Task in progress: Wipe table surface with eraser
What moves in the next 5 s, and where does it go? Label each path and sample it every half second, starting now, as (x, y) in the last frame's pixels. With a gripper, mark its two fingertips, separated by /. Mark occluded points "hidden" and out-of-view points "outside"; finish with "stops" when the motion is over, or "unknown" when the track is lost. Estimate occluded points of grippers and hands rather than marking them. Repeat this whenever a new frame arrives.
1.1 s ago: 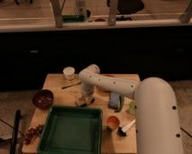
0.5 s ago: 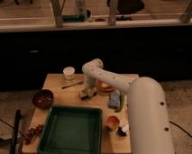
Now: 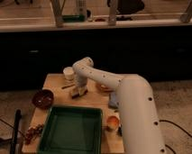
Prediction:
wooden eraser with dark felt: (79, 93) (76, 101) (86, 102) (83, 101) (79, 100) (80, 99) (87, 98) (84, 96) (81, 95) stops
robot's right gripper: (78, 92)/(78, 92) (76, 100)/(75, 99) (87, 101)/(86, 100) (87, 93)/(87, 93) (77, 95)/(77, 94) (80, 100)/(80, 99) (88, 97)/(88, 96) (82, 94)/(82, 93) (80, 94)/(80, 93) stops

